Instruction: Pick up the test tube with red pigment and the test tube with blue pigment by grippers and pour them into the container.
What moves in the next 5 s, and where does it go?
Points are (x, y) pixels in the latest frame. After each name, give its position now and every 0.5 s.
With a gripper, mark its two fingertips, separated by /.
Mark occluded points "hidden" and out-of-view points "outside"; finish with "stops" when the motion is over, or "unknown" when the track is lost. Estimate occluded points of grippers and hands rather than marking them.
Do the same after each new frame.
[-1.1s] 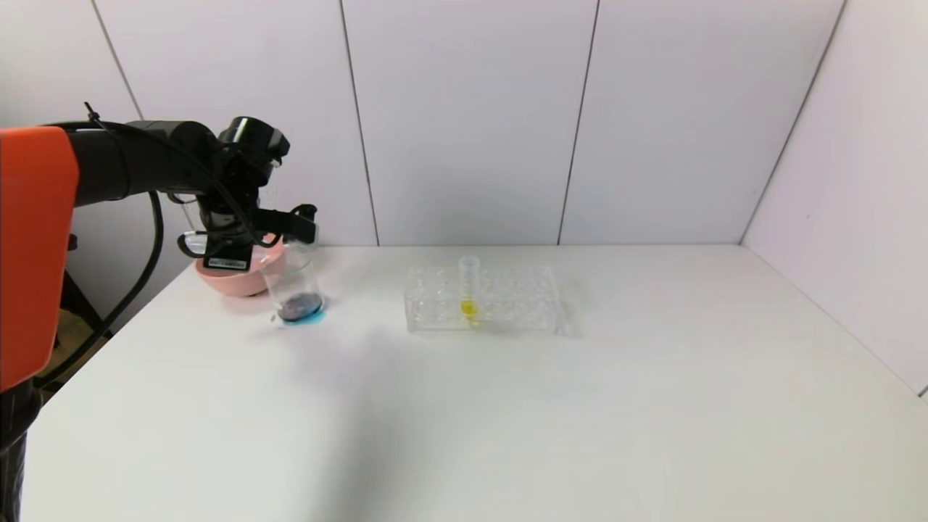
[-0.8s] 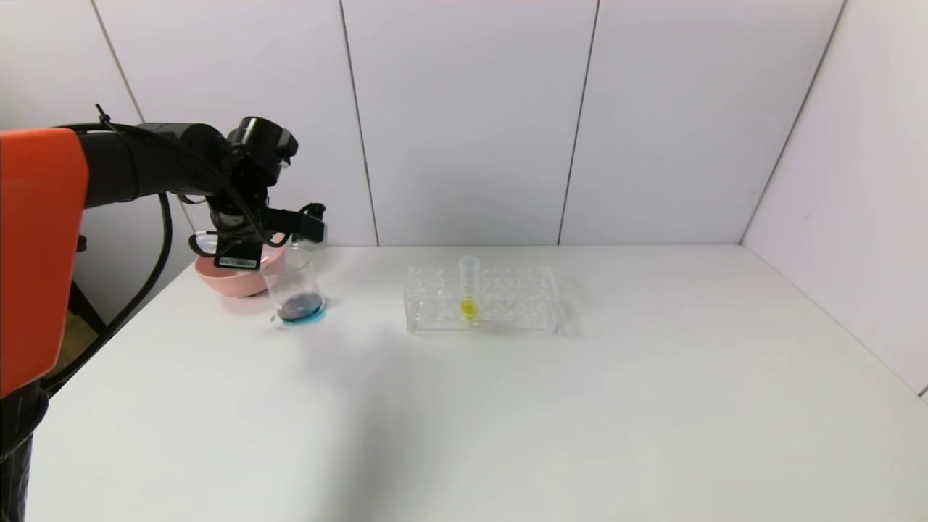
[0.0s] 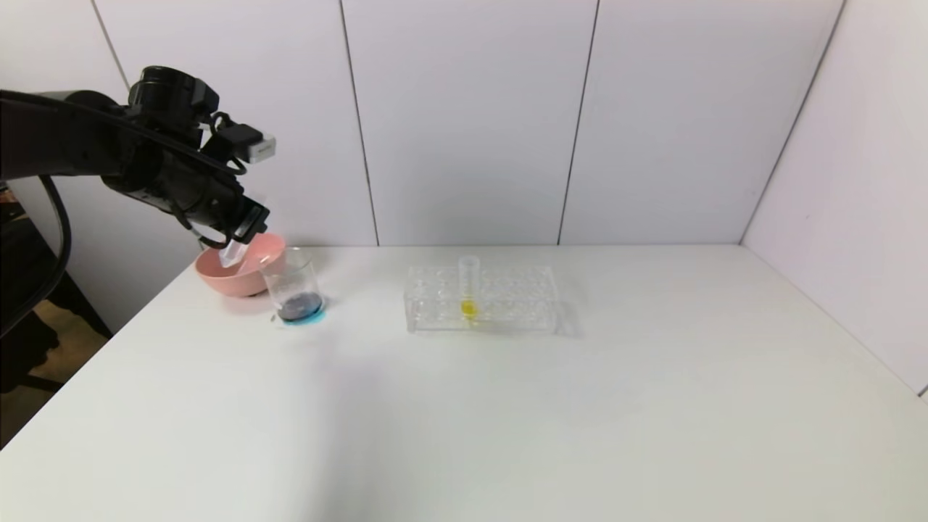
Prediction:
clear empty test tube: (246, 232) (209, 228) (173, 226) (209, 223) (228, 239) (236, 248) (244, 258) (249, 264) stops
robot's left gripper: (245, 218)/(257, 225) (211, 226)/(228, 227) (167, 215)/(185, 213) (203, 208)/(218, 206) (216, 217)/(234, 214) (199, 222)/(252, 213) (233, 194)/(288, 185) (264, 195)/(323, 192) (155, 174)/(242, 184) outside outside

